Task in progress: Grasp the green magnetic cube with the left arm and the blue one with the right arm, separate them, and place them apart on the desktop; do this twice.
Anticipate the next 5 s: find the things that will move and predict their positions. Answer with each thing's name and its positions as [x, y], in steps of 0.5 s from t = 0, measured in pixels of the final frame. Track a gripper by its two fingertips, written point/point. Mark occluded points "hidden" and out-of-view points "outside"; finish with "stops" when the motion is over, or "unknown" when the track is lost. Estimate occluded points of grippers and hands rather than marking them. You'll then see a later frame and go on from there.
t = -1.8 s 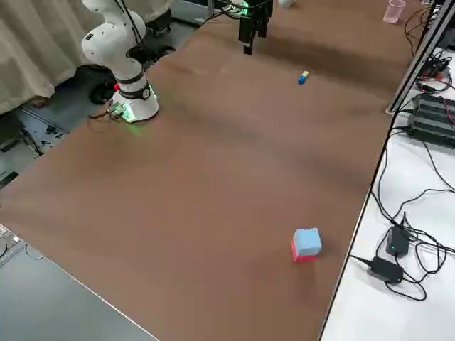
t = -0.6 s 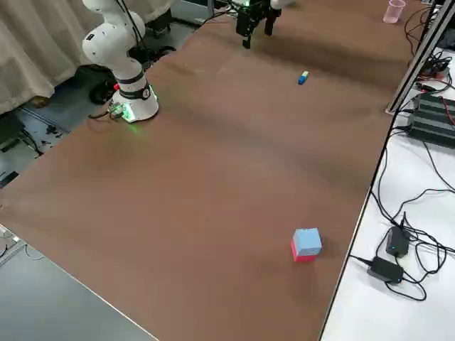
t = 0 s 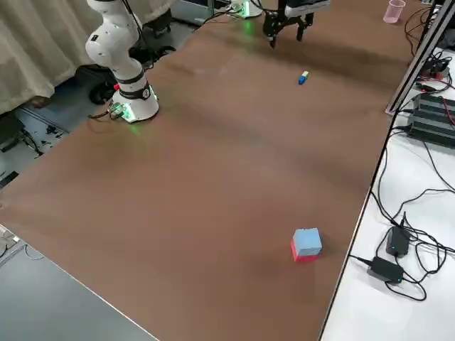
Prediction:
left gripper: [273, 48]/[299, 40] [279, 42]/[303, 41] [286, 43]/[308, 47] [292, 50]/[313, 54] [298, 57]/[317, 62] [297, 64]/[315, 69] [296, 70]/[314, 75] [295, 74]/[312, 80] [295, 75]/[311, 81] stops
right gripper: outside outside outside outside [315, 46]/[330, 51] [310, 54]/[325, 60] [306, 63]/[321, 69] [302, 69]/[317, 75] [301, 70]/[316, 76] stops

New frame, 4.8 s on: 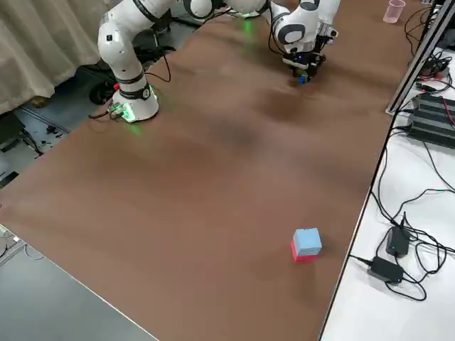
green magnetic cube: [305, 74] hidden hidden hidden hidden hidden hidden hidden hidden hidden [363, 59]
right gripper: [299, 72]/[314, 77] [300, 72]/[312, 76] [301, 72]/[310, 76] [301, 72]/[309, 75] [301, 72]/[309, 75] [301, 72]/[309, 75] [301, 72]/[309, 75] [304, 70]/[311, 73] [320, 66]/[327, 69] [340, 62]/[347, 65] [360, 58]/[366, 60]

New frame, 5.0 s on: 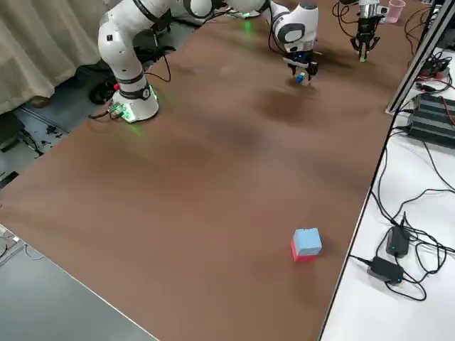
right gripper: [360, 58]/[366, 60] [344, 59]/[355, 63] [329, 60]/[344, 65] [313, 62]/[328, 68] [305, 66]/[319, 71] [300, 69]/[314, 75] [297, 72]/[309, 77] [298, 73]/[307, 77] stops

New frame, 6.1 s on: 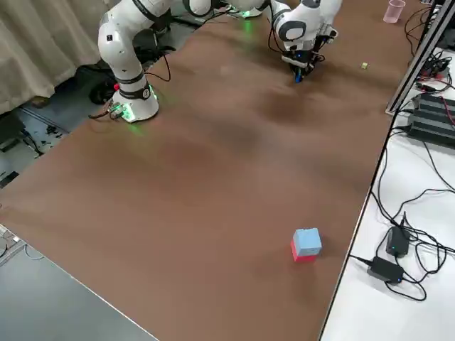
left gripper: [295, 79]/[301, 81] [293, 76]/[305, 81] [290, 74]/[308, 80] [288, 73]/[307, 79] [286, 73]/[306, 78] stops
right gripper: [301, 71]/[307, 74] [294, 58]/[300, 61] [286, 47]/[293, 50] [273, 42]/[280, 45] [260, 37]/[268, 41] [277, 37]/[289, 42] [297, 41]/[313, 46] [296, 55]/[312, 61] [295, 67]/[310, 74] [294, 70]/[309, 76] [294, 72]/[307, 79]

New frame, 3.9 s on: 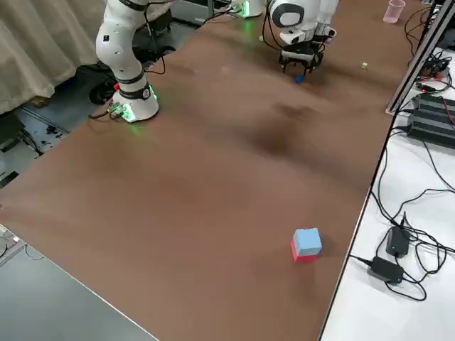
left gripper: [284, 72]/[304, 77] [284, 73]/[304, 78] [284, 73]/[304, 78] [284, 73]/[304, 78] [284, 73]/[304, 78] [286, 73]/[305, 78] [288, 72]/[306, 77] [290, 72]/[307, 77] [291, 73]/[309, 78] stops
right gripper: [295, 67]/[311, 73] [295, 69]/[309, 76] [294, 72]/[307, 78] [294, 74]/[305, 80] [295, 76]/[303, 80] [297, 76]/[304, 79] [299, 75]/[306, 79] [300, 74]/[307, 78] stops

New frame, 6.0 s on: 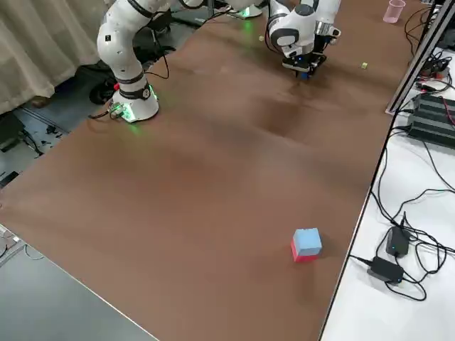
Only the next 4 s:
blue magnetic cube: [303, 77] [302, 77] [301, 76] [297, 73] [285, 68] [262, 62] [244, 57] hidden hidden
left gripper: [296, 77]/[309, 80] [298, 77]/[307, 80] [298, 77]/[304, 79] [293, 74]/[300, 76] [282, 71]/[289, 71] [260, 64]/[265, 63] [242, 60]/[245, 58] [234, 65]/[238, 62] [227, 69]/[230, 67]
right gripper: [301, 73]/[309, 76] [301, 73]/[309, 76] [301, 73]/[308, 76] [301, 72]/[308, 76] [301, 69]/[310, 73] [303, 62]/[316, 67] [304, 56]/[321, 62] outside outside

